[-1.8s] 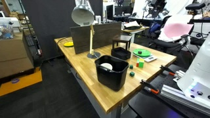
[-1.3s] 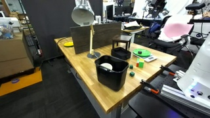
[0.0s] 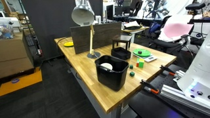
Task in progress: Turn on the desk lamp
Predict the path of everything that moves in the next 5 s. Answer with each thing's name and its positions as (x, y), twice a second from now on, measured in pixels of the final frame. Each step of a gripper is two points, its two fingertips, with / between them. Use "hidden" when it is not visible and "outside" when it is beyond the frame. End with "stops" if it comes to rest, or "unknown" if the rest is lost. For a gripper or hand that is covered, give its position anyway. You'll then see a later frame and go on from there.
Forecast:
gripper: (135, 16)/(131, 16) (135, 15)/(131, 16) (123, 17)/(120, 19) (118, 23)/(115, 25) (118, 22)/(115, 25) (115, 26)/(112, 28) (111, 34)/(109, 37) (110, 39)/(107, 41) (109, 43)/(106, 45) (108, 45)/(107, 46) (107, 47)/(107, 47)

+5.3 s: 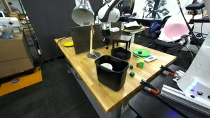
gripper: (107, 49)/(107, 49) (107, 52)/(107, 52) (107, 53)/(107, 53) (107, 53)/(107, 53) (107, 53)/(107, 53) (108, 56)/(108, 56) (106, 57)/(106, 57) stops

